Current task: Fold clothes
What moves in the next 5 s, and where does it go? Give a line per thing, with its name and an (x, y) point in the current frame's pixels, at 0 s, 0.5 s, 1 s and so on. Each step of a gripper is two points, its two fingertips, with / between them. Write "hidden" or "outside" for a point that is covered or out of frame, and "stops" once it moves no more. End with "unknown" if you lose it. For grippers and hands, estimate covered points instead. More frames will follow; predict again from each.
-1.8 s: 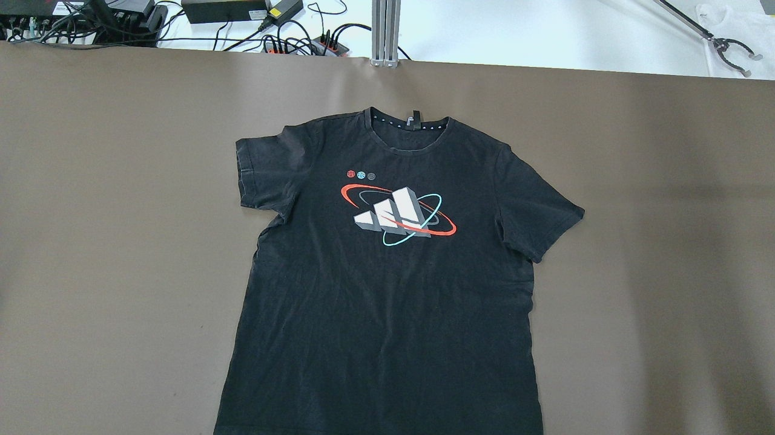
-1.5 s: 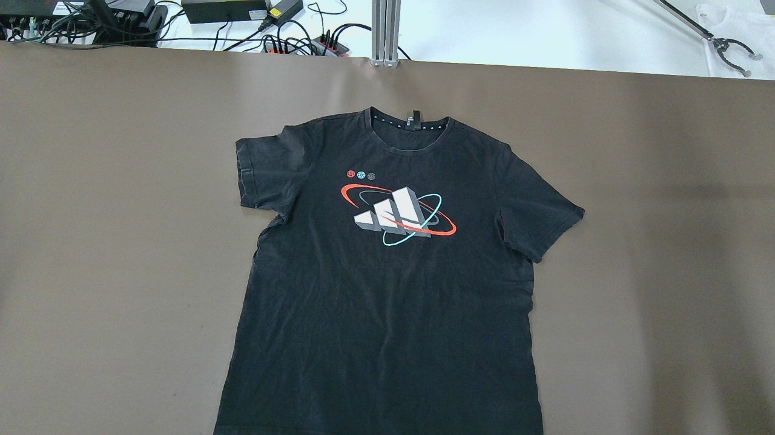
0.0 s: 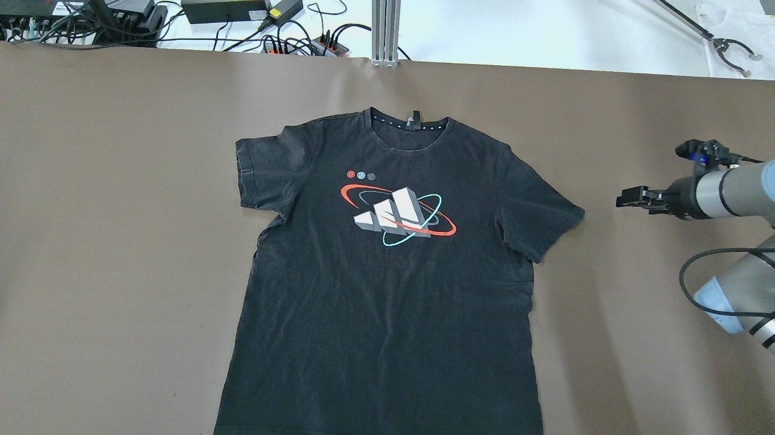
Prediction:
robot's right gripper: (607, 209)/(638, 216) (590, 210)/(617, 216) (588, 208)/(612, 213) (587, 212)/(604, 215) (589, 213)/(598, 214) (586, 210)/(586, 210) (558, 192)/(558, 192) (509, 178)/(509, 178) (479, 185)/(479, 185) (464, 196)/(465, 196) (457, 200)/(467, 202)

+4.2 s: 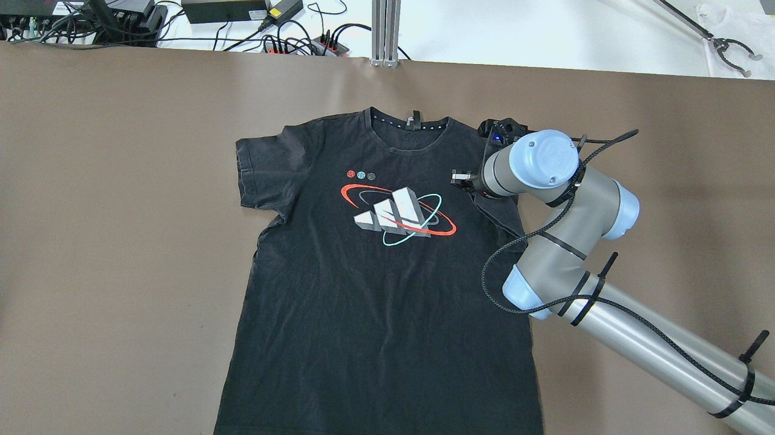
robot's left gripper: outside outside outside (12, 90)/(52, 102) (167, 107)/(197, 114) (218, 141)/(233, 144) (235, 154)/(244, 156) (238, 146)/(248, 148) (234, 147)/(244, 149) (239, 146)/(244, 147) (244, 144)/(245, 144)
robot's right gripper: (473, 188)/(473, 188) (462, 198)/(462, 198) (453, 200)/(478, 205) (461, 206)/(501, 214) (470, 211)/(511, 219) (471, 212)/(512, 220) (470, 213)/(511, 221) (463, 222)/(504, 229) (462, 224)/(503, 231) (456, 229)/(497, 237) (455, 231)/(496, 239)

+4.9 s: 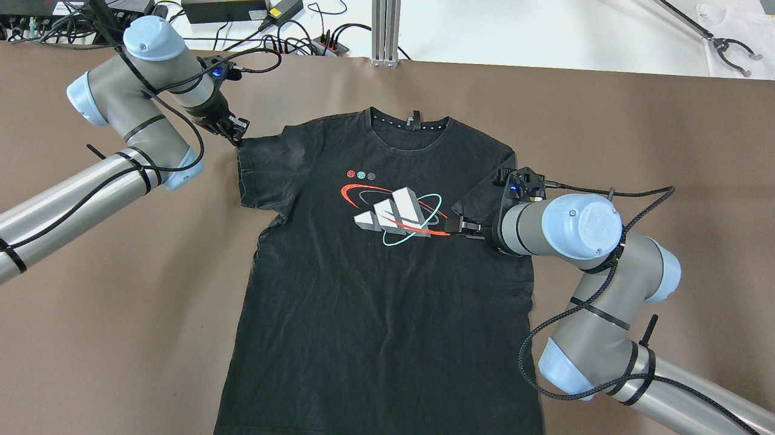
robot's left gripper: (244, 145)/(244, 145) (239, 150)/(240, 150) (257, 166)/(257, 166) (316, 180)/(317, 180) (343, 169)/(343, 169) (356, 163)/(357, 163) (361, 168)/(363, 168) (331, 180)/(361, 176) (296, 224)/(334, 220) (265, 249)/(303, 244) (236, 296)/(278, 286)
robot's right gripper: (455, 231)/(496, 238) (455, 232)/(497, 239) (458, 234)/(499, 241) (463, 237)/(504, 244) (463, 238)/(504, 246) (467, 241)/(508, 248) (475, 245)/(517, 252) (474, 243)/(515, 253) (474, 243)/(516, 254) (475, 252)/(516, 265) (486, 316)/(529, 340)

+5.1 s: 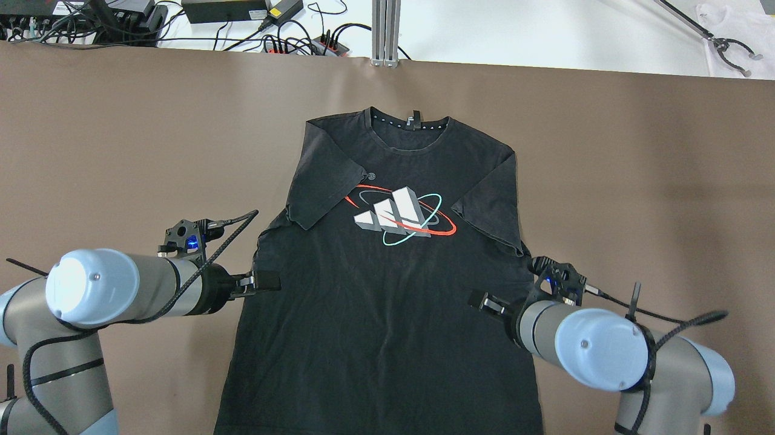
robot's left gripper: (237, 303)/(280, 292) (239, 316)/(282, 305) (243, 318)/(289, 308) (244, 319)/(290, 309) (243, 319)/(289, 308) (224, 330)/(270, 318) (203, 411)/(247, 399) (212, 431)/(234, 425) (207, 434)/(230, 428) outside outside
robot's right gripper: (495, 339)/(537, 366) outside outside outside outside outside outside stops

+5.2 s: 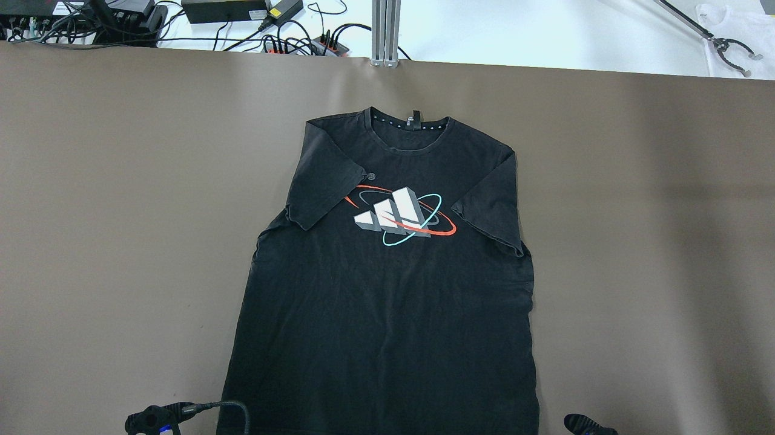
black t-shirt: (390, 283) (389, 291) (392, 278) (396, 244) (395, 229) (391, 218) (391, 211) (397, 205) stops
robot's left gripper: outside outside (246, 364)/(247, 364) (238, 242)/(239, 242) (211, 195)/(212, 194) (223, 160)/(224, 159) (258, 140)/(258, 139) (267, 139)/(268, 139) (262, 143)/(273, 137) (255, 144)/(281, 131) (254, 136)/(281, 123)
robot's right gripper: outside outside (570, 395)/(570, 395) (587, 293)/(588, 294) (595, 213)/(595, 213) (566, 174)/(566, 174) (551, 159)/(551, 159) (547, 153)/(548, 154) (535, 136)/(548, 153) (525, 194)/(542, 218) (523, 244)/(542, 267)

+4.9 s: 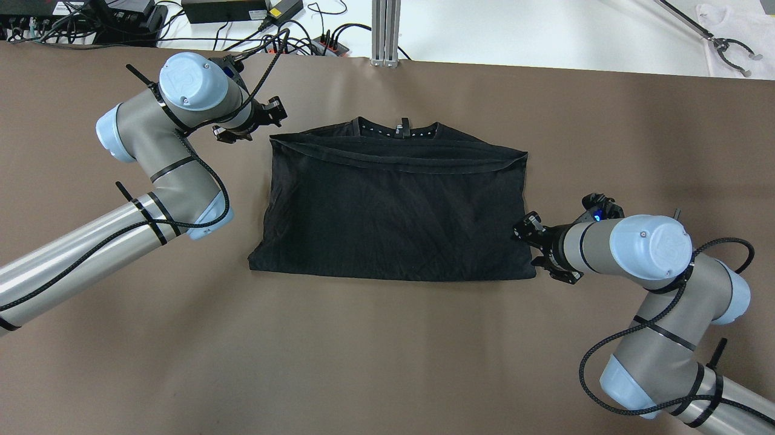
black t-shirt: (396, 205) (396, 205) (396, 205) (396, 205) (396, 206) (400, 226) (414, 304) stops
robot's left gripper: (254, 138)/(281, 125) (255, 132)/(282, 119) (260, 135)/(287, 121) (262, 136)/(289, 122) (269, 143)/(296, 130) (271, 143)/(298, 129) (275, 140)/(303, 126) (282, 143)/(310, 128) (291, 168)/(319, 154) (256, 238)/(286, 225) (247, 274)/(278, 262)
robot's right gripper: (520, 236)/(540, 261) (529, 254)/(547, 276) (531, 258)/(548, 278) (525, 271)/(539, 288) (532, 290)/(532, 290) (502, 361)/(502, 362) outside outside (476, 393)/outside (497, 331)/(533, 373) (496, 324)/(531, 364)

